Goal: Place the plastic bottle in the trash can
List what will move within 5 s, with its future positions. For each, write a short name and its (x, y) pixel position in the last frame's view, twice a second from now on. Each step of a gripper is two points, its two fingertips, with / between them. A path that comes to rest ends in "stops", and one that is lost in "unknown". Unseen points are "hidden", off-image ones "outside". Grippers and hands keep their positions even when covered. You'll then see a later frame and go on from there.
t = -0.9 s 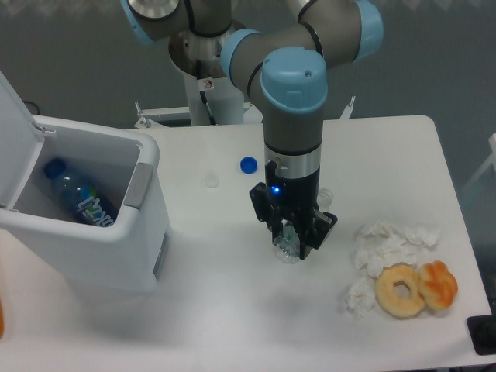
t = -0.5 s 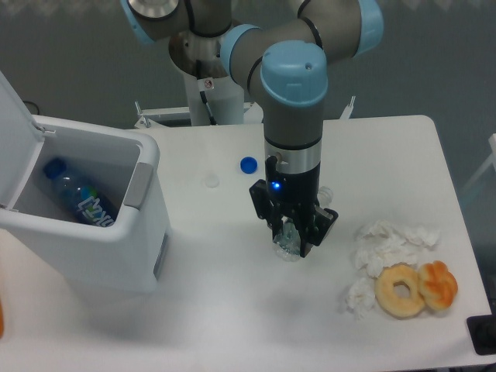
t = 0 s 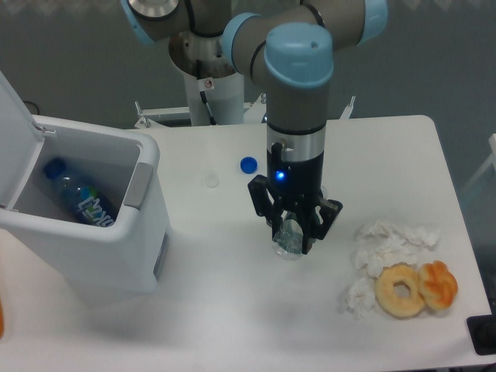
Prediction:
clear plastic bottle: (300, 219) (267, 199) (234, 179) (188, 163) (125, 153) (62, 142) (50, 154) (51, 166) (56, 171) (59, 174) hidden
gripper: (306, 250)/(279, 239) (307, 242)/(272, 234) (284, 217)/(246, 209) (200, 159)/(158, 147) (119, 156)/(80, 139) (73, 153)/(36, 133) (55, 174)/(20, 152) (59, 192)/(25, 170) (66, 195)/(32, 174) (68, 200)/(34, 178) (72, 200)/(35, 176)

